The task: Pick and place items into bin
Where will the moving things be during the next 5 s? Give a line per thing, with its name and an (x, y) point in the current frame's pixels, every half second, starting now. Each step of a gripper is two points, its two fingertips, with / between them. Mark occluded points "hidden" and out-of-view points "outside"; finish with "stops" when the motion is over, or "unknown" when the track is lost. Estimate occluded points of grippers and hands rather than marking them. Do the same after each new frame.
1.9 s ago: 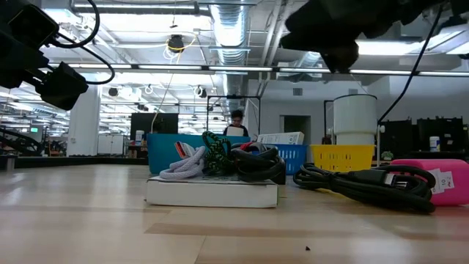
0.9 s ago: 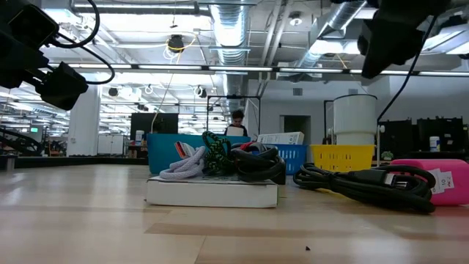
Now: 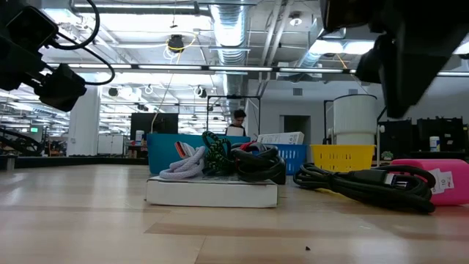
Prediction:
pink plastic bottle: (435, 182) (435, 182) (437, 182) (437, 182) (387, 167) (348, 141) (336, 115) (324, 89) (332, 101) (341, 113) hidden
bundled black power cord: (368, 186) (368, 186) (367, 186) (366, 187) (350, 185) (343, 184) (349, 186) (355, 187) stops
robot's right gripper: (413, 104)/(400, 117) (436, 116)/(405, 132) (463, 209)/(423, 202) (445, 220)/(420, 213) (359, 180)/(353, 177) (370, 177)/(366, 171) (370, 149)/(367, 142) (322, 99)/(322, 93) (322, 109)/(324, 104) (341, 122)/(343, 117) (341, 124)/(343, 118)

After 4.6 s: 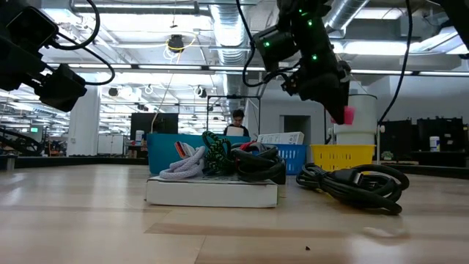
black power adapter: (273, 172) (273, 172) (273, 172) (273, 172) (273, 172) (274, 172) (277, 172) (279, 172) (293, 172) stops
robot's right gripper: (342, 123)/(345, 118) (340, 124)/(343, 118) (339, 124)/(342, 118) (328, 126)/(330, 120) (304, 122)/(304, 120) (271, 117)/(272, 118) (265, 136)/(266, 136) (269, 169)/(268, 164) (274, 185)/(273, 180) (271, 183)/(270, 178) (277, 148)/(274, 143)

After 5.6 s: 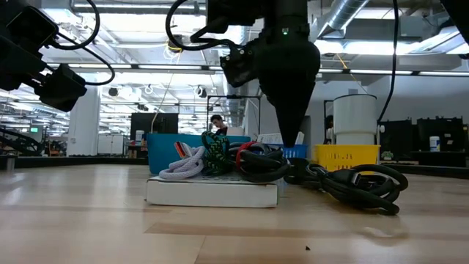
black power adapter: (296, 172) (308, 172) (320, 171) (339, 170) (412, 170) (434, 170) (401, 169) stops
robot's right gripper: (291, 147)/(291, 145) (294, 170)/(293, 166) (297, 183)/(297, 177) (296, 180)/(296, 179) (297, 180)/(296, 179) (333, 153)/(329, 149) (345, 112)/(342, 107) (398, 101)/(405, 95) (399, 134)/(411, 133) (395, 140)/(413, 136) (394, 144)/(413, 140)

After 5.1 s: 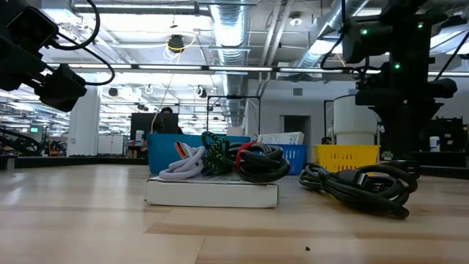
black power adapter: (401, 169) (401, 169) (401, 169) (401, 169) (401, 169) (403, 169) (405, 160) (388, 145) (366, 128) (357, 122) hidden
robot's right gripper: (394, 145)/(413, 140) (398, 158)/(417, 154) (400, 172)/(420, 169) (393, 173)/(413, 171) (396, 172)/(408, 171) (399, 172)/(411, 171) (402, 167)/(414, 166) (383, 136)/(395, 138) (355, 123)/(366, 126) (347, 120)/(360, 125) (342, 114)/(349, 118)

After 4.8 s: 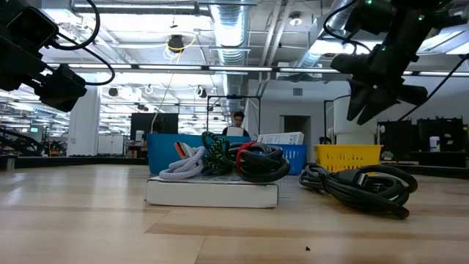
robot's right gripper: (349, 121)/(358, 124) (330, 90)/(335, 98) (283, 70)/(287, 84) (254, 5)/(255, 24) outside outside outside outside outside (246, 16)/(249, 26) (296, 72)/(300, 79)

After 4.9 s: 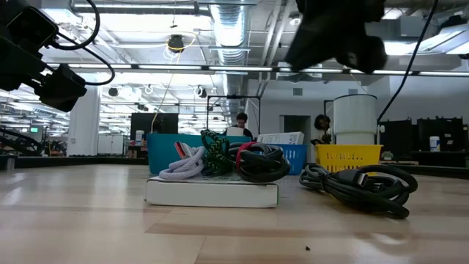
bundled black power cord: (361, 188) (361, 188) (360, 188) (356, 186) (354, 175) (294, 135) (235, 95) (222, 92) (215, 105) hidden hidden
robot's right gripper: (289, 63)/(293, 70) (314, 114)/(322, 122) (325, 173)/(346, 183) (331, 199)/(344, 203) (321, 191)/(326, 192) (255, 101)/(259, 101) (211, 73)/(214, 74) (213, 81)/(216, 82) (211, 80)/(218, 81) (201, 118)/(210, 118) (190, 97)/(200, 98)

